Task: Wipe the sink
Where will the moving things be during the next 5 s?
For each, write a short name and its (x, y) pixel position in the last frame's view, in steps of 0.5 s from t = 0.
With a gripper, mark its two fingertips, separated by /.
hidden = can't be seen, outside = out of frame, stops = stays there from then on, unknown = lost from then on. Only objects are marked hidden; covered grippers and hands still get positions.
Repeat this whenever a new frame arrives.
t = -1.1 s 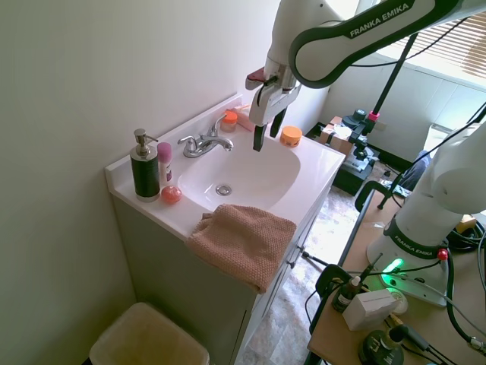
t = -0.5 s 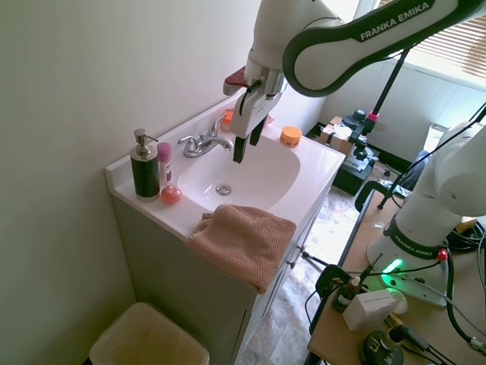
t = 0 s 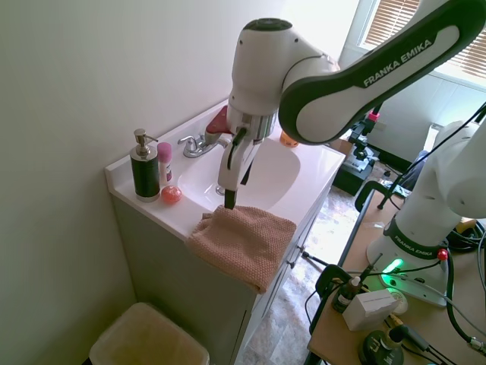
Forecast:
pink knitted towel: (242, 243) (242, 243) (242, 243) (243, 242) (243, 240) (239, 240) (236, 236) (236, 221) (242, 205) (253, 197) (264, 190)
gripper: (244, 183)/(231, 206) (250, 209)/(238, 234) (256, 224)/(244, 251) (252, 226)/(240, 253) (253, 226)/(242, 246) (247, 230)/(242, 239) (239, 234)/(238, 235) (236, 219)/(235, 220) (245, 209)/(243, 210) (256, 205)/(254, 207) (266, 196)/(265, 198)

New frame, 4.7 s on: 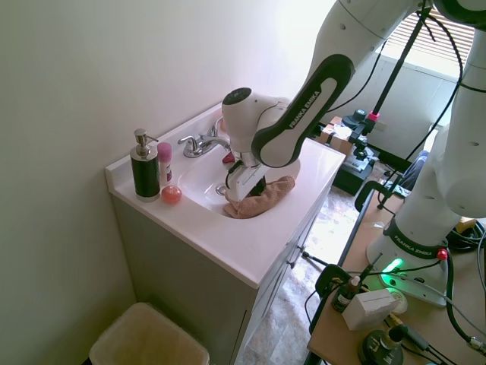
pink knitted towel: (258, 195) (269, 185) (270, 176) (269, 169) (260, 173) (247, 183) (232, 194) (230, 196) (227, 198) (223, 199) (232, 208)
gripper: (262, 200)/(261, 202) (272, 189)/(271, 191) (274, 179)/(273, 181) (271, 171)/(270, 172) (258, 174)/(257, 175) (246, 184)/(245, 185) (230, 193)/(229, 194) (225, 197)/(223, 198) (228, 202)/(227, 203) (221, 204)/(220, 205) (229, 205)/(227, 206)

